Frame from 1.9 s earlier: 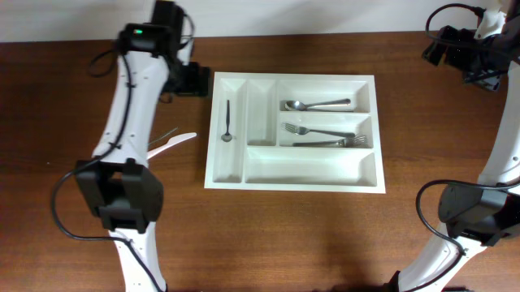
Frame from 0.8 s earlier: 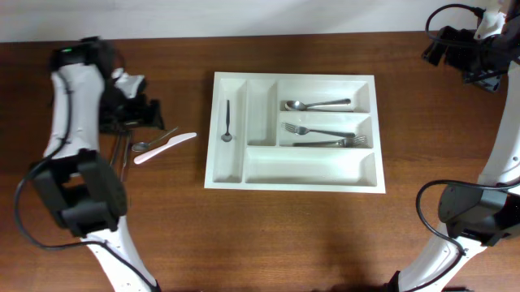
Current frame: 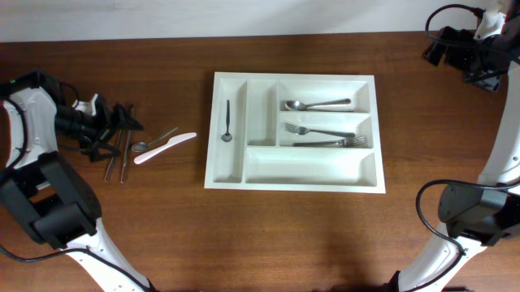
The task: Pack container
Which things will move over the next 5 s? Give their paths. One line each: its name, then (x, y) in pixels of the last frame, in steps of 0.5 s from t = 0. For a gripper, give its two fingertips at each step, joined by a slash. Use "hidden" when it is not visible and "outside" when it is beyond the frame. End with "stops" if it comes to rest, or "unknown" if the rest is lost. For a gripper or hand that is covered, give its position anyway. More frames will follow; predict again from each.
small metal teaspoon: (153, 140) (153, 140) (153, 140) (153, 140) (153, 140) (154, 138) (158, 139) (159, 139) (164, 136) (168, 134) (172, 130)
robot's left gripper: (124, 152)/(145, 129) (123, 157)/(142, 135) (116, 155)/(136, 132) (131, 164)/(149, 143) (132, 155)/(144, 142) (136, 147)/(138, 144) (140, 143)/(141, 142) (138, 151)/(147, 139) (151, 146)/(158, 138) (152, 144)/(154, 142) (153, 143)/(153, 143)

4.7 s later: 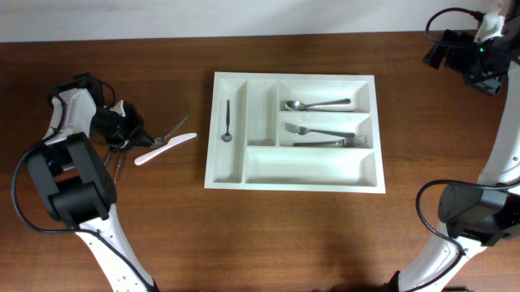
small metal teaspoon: (169, 133) (174, 128) (181, 120) (194, 104) (208, 92) (225, 104) (237, 122) stops
robot's left gripper: (151, 144)/(154, 142) (153, 143)/(153, 143) (161, 125)/(161, 125) (158, 101)/(158, 101) (194, 99)/(194, 99) (202, 106)/(205, 102) (172, 97)/(187, 82) (82, 102)/(103, 98) (83, 111)/(103, 112) (97, 127)/(112, 129) (107, 131)/(122, 134)

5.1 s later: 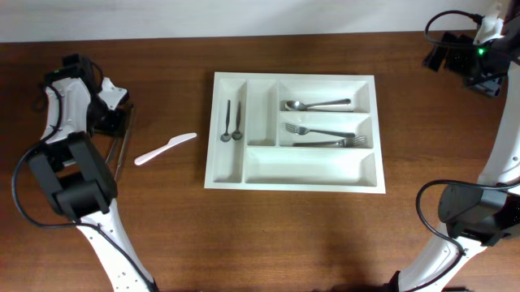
metal tongs: (119, 143) (120, 142) (168, 111) (235, 120) (297, 156) (311, 166) (302, 166) stops
robot's left gripper: (111, 134)/(124, 137) (121, 141)/(121, 141) (143, 90)/(143, 90) (283, 124)/(283, 124) (301, 152)/(301, 152) (317, 159)/(317, 160) (276, 126)/(279, 160) (157, 55)/(192, 94) (138, 118)/(159, 139) (148, 130)/(163, 148) (157, 134)/(173, 159)

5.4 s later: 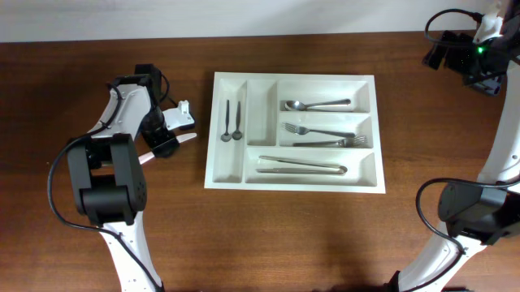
pale pink plastic knife: (166, 148) (164, 144) (168, 135) (180, 110) (237, 89) (258, 99) (263, 115) stops
robot's left gripper: (158, 138)/(169, 157) (160, 147)/(161, 148) (164, 132)/(165, 133) (170, 116)/(172, 117) (247, 91)/(249, 91) (261, 100)/(264, 100) (254, 110)/(268, 109) (222, 104)/(256, 97) (102, 86)/(146, 76) (85, 95)/(129, 83) (86, 95)/(129, 83)
robot's right gripper: (424, 60)/(462, 79) (424, 60)/(462, 79) (424, 60)/(462, 79) (424, 60)/(462, 79) (424, 61)/(462, 79) (423, 61)/(462, 79) (422, 65)/(461, 84) (422, 66)/(460, 85) (422, 66)/(460, 85) (410, 66)/(449, 82) (328, 80)/(375, 74)

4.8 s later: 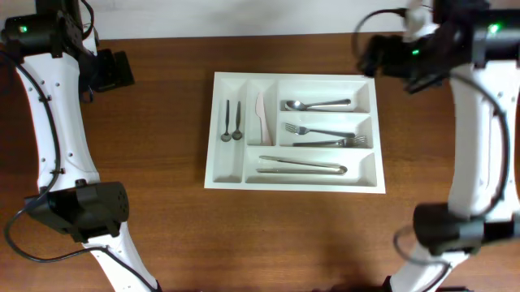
robot's left gripper: (86, 95)/(129, 83) (86, 95)/(129, 83) (85, 95)/(129, 83) (85, 95)/(129, 83) (85, 96)/(129, 83) (85, 96)/(129, 83) (85, 96)/(129, 83) (85, 96)/(129, 83) (116, 74)/(167, 70) (61, 24)/(122, 13) (86, 114)/(139, 103)
robot's right gripper: (354, 66)/(397, 72) (346, 88)/(401, 75) (411, 71)/(475, 69) (380, 168)/(431, 165) (366, 190)/(411, 187) (360, 198)/(402, 195) (357, 223)/(398, 221) stops

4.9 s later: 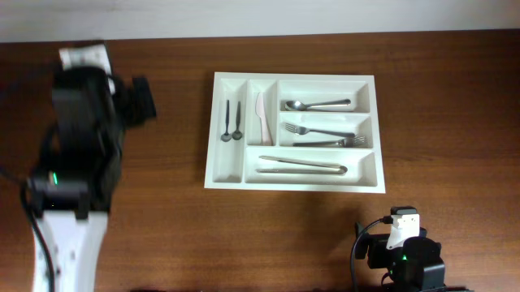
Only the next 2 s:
robot's left gripper: (83, 94)/(137, 84) (104, 176)/(151, 164) (112, 197)/(156, 185) (115, 201)/(158, 189) (115, 201)/(158, 189)

